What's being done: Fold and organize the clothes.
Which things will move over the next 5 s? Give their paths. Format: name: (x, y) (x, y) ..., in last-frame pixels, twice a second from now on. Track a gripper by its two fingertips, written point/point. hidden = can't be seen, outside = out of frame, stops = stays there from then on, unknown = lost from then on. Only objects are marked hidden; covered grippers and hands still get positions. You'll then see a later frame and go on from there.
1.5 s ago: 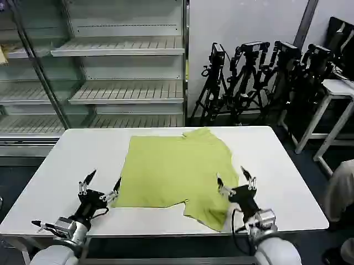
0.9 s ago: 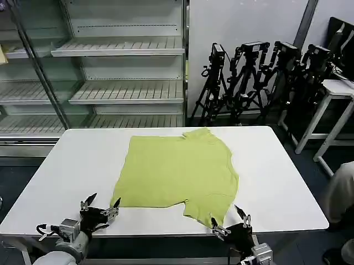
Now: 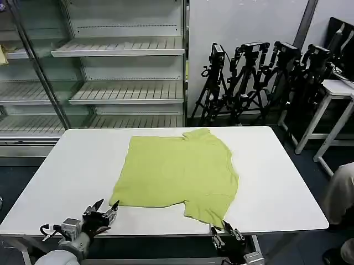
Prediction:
lime green T-shirt: (179, 174) (179, 170) (179, 166) (179, 162) (178, 158) (178, 158) (178, 158) (178, 159) (178, 160) (178, 161) (177, 173)
robot's left gripper: (112, 204)/(112, 204) (113, 197)/(114, 197) (119, 180)/(119, 180) (122, 168)/(122, 168) (123, 162)/(123, 162) (115, 161)/(132, 162) (113, 165)/(130, 166) (121, 175)/(121, 175) (120, 178)/(120, 178) (119, 181)/(119, 181) (114, 199)/(114, 199)
robot's right gripper: (214, 222)/(214, 222) (215, 209)/(215, 209) (214, 181)/(214, 181) (215, 163)/(215, 163) (214, 157)/(214, 157) (207, 159)/(224, 154) (213, 170)/(231, 164) (225, 177)/(225, 177) (224, 181)/(224, 181) (227, 184)/(227, 184) (232, 200)/(232, 200)

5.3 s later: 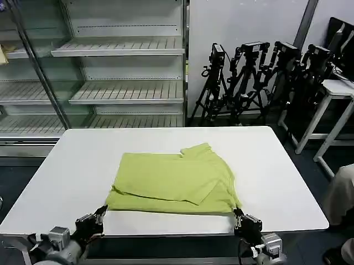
lime green T-shirt: (175, 182) (173, 187) (173, 187) (173, 187) (173, 187) (173, 187) (172, 186) (171, 186) (171, 185) (170, 187) (169, 192)
robot's left gripper: (104, 209)/(107, 209) (89, 201)/(111, 204) (100, 176)/(119, 180) (109, 162)/(126, 164) (110, 156)/(126, 157) (110, 155)/(126, 156) (120, 156)/(121, 156) (122, 156)/(122, 156) (120, 153)/(120, 153) (119, 158)/(119, 158) (116, 165)/(116, 166)
robot's right gripper: (231, 206)/(231, 206) (222, 203)/(242, 196) (208, 165)/(227, 161) (203, 145)/(220, 142) (199, 144)/(215, 144) (197, 145)/(212, 144) (204, 146)/(204, 146) (202, 145)/(202, 145) (204, 142)/(204, 142) (209, 145)/(209, 145) (210, 160)/(210, 160)

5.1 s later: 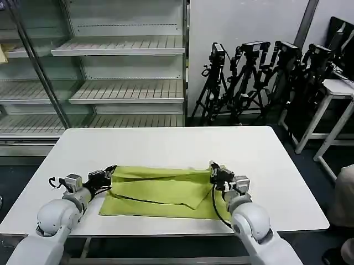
lime green T-shirt: (169, 193) (169, 194) (169, 195) (169, 195) (169, 195) (169, 195) (168, 195) (147, 194) (113, 194) (133, 194) (138, 196)
robot's left gripper: (116, 167)/(117, 167) (117, 174)/(118, 174) (114, 177)/(124, 180) (107, 172)/(125, 175) (104, 184)/(123, 183) (116, 191)/(117, 191) (120, 190)/(121, 190) (88, 186)/(89, 186) (63, 171)/(63, 171) (121, 178)/(121, 179) (149, 182)/(149, 182)
robot's right gripper: (210, 163)/(210, 163) (211, 168)/(211, 168) (205, 175)/(218, 172) (206, 175)/(224, 172) (209, 176)/(228, 172) (209, 179)/(227, 175) (209, 179)/(228, 175) (210, 176)/(229, 172) (208, 173)/(227, 169) (214, 172)/(233, 168) (215, 171)/(234, 167)

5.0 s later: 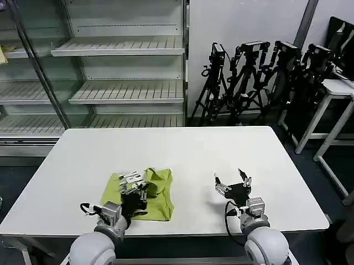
lime green T-shirt: (138, 196) (139, 196) (139, 196) (139, 196) (139, 196) (119, 194) (84, 190) (49, 185) (46, 180) (106, 187) (138, 183)
robot's left gripper: (149, 182)/(149, 182) (156, 180)/(156, 180) (150, 173)/(170, 179) (114, 171)/(134, 173) (105, 186)/(123, 186) (118, 190)/(119, 190) (118, 190)/(119, 190) (60, 178)/(60, 178) (42, 161)/(43, 161) (129, 183)/(129, 183) (152, 162)/(172, 163)
robot's right gripper: (215, 171)/(234, 167) (216, 172)/(236, 167) (216, 171)/(235, 167) (215, 170)/(235, 165) (214, 170)/(234, 166) (215, 170)/(234, 166) (214, 171)/(233, 166) (211, 170)/(231, 165) (210, 171)/(229, 166) (215, 169)/(235, 164) (220, 157)/(240, 152)

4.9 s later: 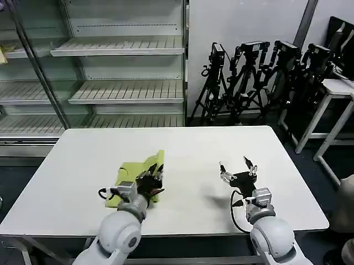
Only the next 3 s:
lime green T-shirt: (137, 182) (145, 186) stops
robot's left gripper: (148, 166)/(167, 167) (158, 150)/(178, 149) (103, 140)/(123, 143) (65, 145)/(87, 149) (61, 143)/(84, 149) (70, 141)/(92, 147) (76, 141)/(98, 147)
robot's right gripper: (220, 160)/(240, 155) (221, 144)/(241, 140) (209, 139)/(228, 134) (199, 138)/(218, 133) (201, 136)/(219, 132) (206, 136)/(225, 131) (207, 137)/(226, 132)

